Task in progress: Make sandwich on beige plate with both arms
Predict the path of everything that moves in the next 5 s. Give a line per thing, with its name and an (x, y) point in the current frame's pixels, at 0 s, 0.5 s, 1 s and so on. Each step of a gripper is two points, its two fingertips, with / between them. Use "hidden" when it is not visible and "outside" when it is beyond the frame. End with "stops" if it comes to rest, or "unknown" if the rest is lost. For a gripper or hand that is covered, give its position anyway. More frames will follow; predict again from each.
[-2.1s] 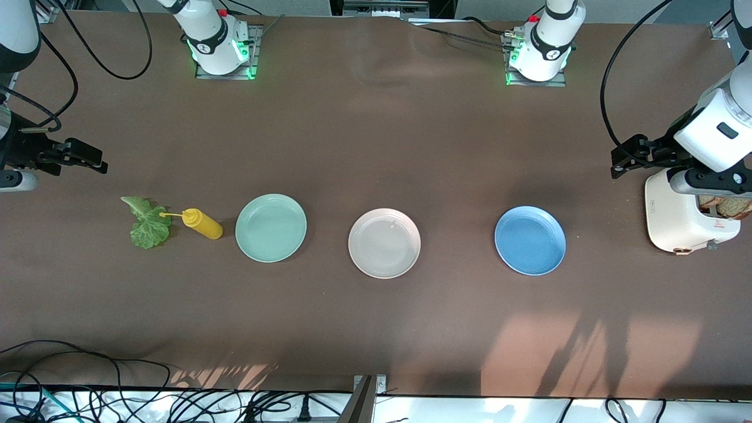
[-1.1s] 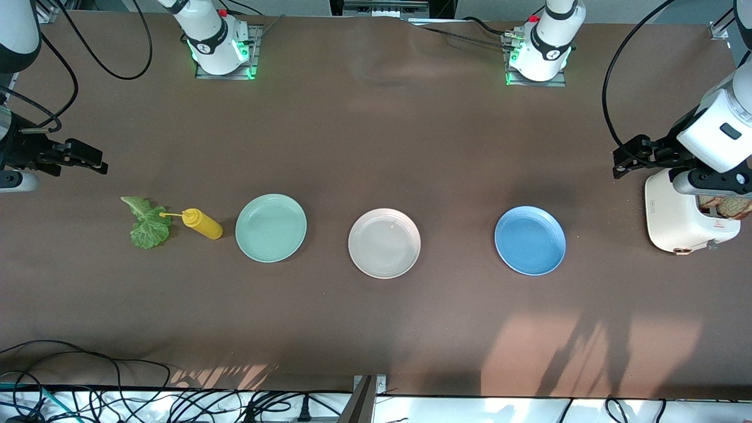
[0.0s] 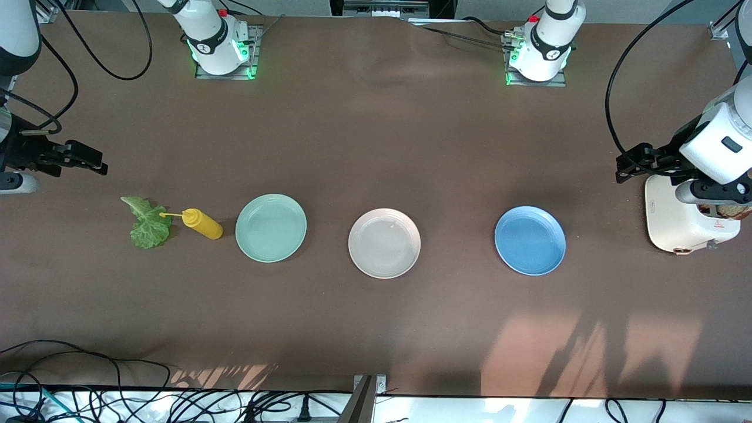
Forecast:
robot's left gripper: (619, 177)/(671, 179) (614, 176)/(665, 178) (632, 178)/(684, 178) (649, 172)/(702, 173) (653, 169)/(706, 169) (655, 168)/(707, 168) (666, 165)/(718, 164) stops

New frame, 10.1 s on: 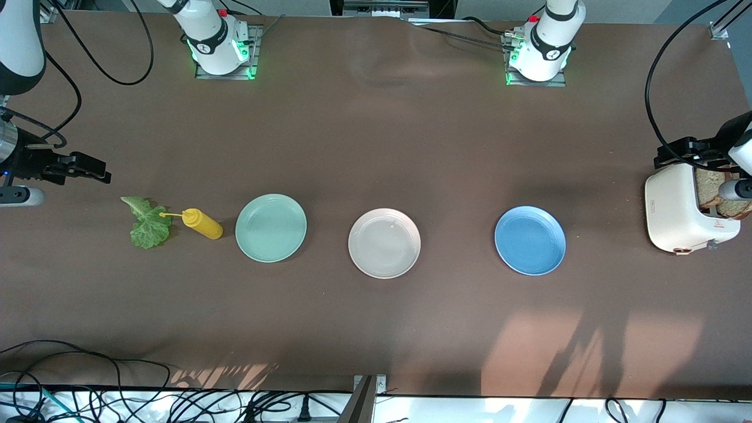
bread slice: (709, 187) (709, 187) (709, 187) (709, 187) (709, 187) (709, 187) (710, 185) (714, 182) (708, 179) (635, 180) (532, 197)
robot's left gripper: (658, 162)/(709, 161) (672, 160)/(723, 158) (718, 152)/outside (726, 151)/outside (718, 155)/outside (708, 169)/(746, 169) (714, 170)/(729, 170) (729, 172)/(735, 173) (740, 153)/(744, 154) (652, 159)/(656, 159) (539, 180)/(542, 179)

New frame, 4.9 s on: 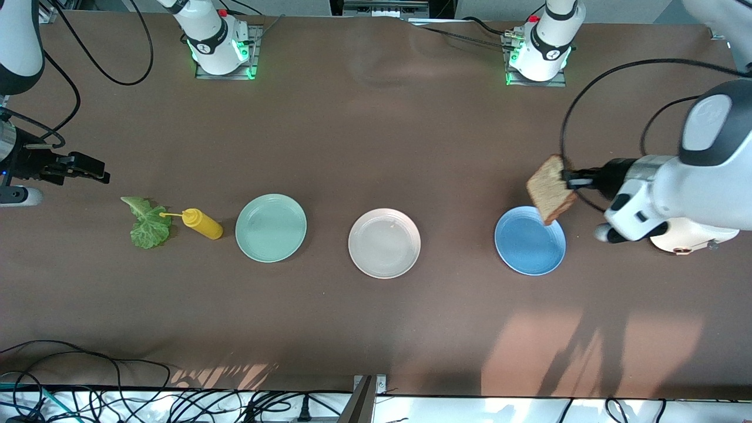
bread slice: (551, 189) (458, 228) (415, 243) (384, 252) (382, 251) (379, 249) (378, 248) (384, 242) stops
robot's left gripper: (562, 173)/(565, 172) (463, 213)/(466, 212) (398, 240)/(401, 239) (388, 238)/(390, 237) (377, 232)/(379, 231) (378, 235)/(381, 233) (376, 236)/(387, 230) (395, 226)/(418, 216) (447, 230)/(476, 218) (551, 223)/(589, 210) (620, 215)/(664, 206)
robot's right gripper: (64, 181)/(106, 179) (66, 182)/(107, 180) (72, 186)/(113, 182) (72, 191)/(111, 184) (77, 184)/(114, 184) (88, 187)/(124, 188) (102, 199)/(136, 200) (103, 204)/(137, 205) (93, 223)/(129, 221) (109, 237)/(141, 234) (122, 230)/(152, 227)

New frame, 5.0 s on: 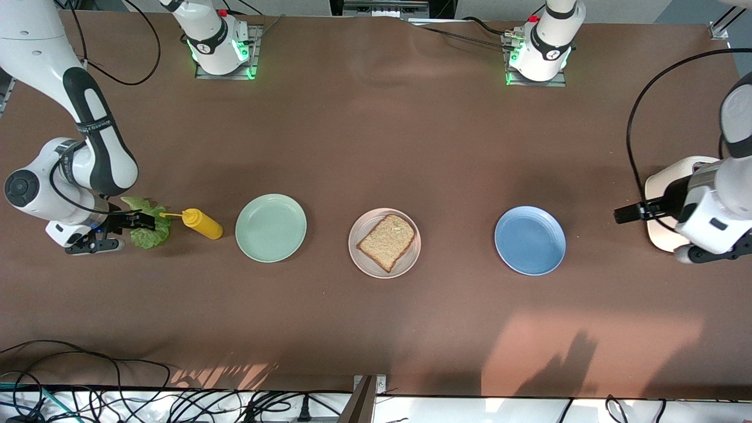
green lettuce leaf: (147, 224) (148, 217) (149, 209) (144, 196) (146, 186) (178, 188) (241, 200) (318, 223) (367, 248) (390, 248) (393, 246)
robot's left gripper: (619, 215)/(663, 206) (635, 212)/(680, 205) stops
robot's right gripper: (122, 231)/(152, 227) (135, 229)/(151, 225) (139, 221)/(141, 220) (128, 204)/(130, 203) (136, 196)/(137, 196) (157, 200)/(159, 199) (230, 209)/(232, 209) (306, 232)/(308, 232) (360, 259)/(361, 260) (380, 256)/(381, 256) (379, 252)/(380, 253)

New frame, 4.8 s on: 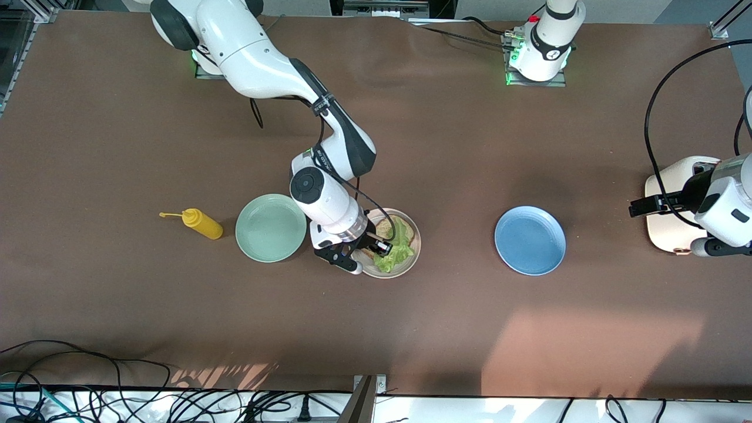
robot's left gripper: (633, 210)/(679, 204) (633, 209)/(679, 204) (634, 209)/(679, 204) (635, 209)/(680, 204) (667, 206)/(713, 203) (713, 197)/outside outside outside (746, 180)/outside (738, 189)/outside (729, 191)/outside
robot's right gripper: (381, 254)/(382, 254) (378, 251)/(380, 252) (362, 236)/(383, 245) (335, 227)/(365, 239) (259, 234)/(291, 231) (204, 222)/(229, 201) (166, 222)/(174, 188) (150, 207)/(147, 171) (156, 210)/(148, 178) (184, 222)/(177, 192) (197, 239)/(194, 209)

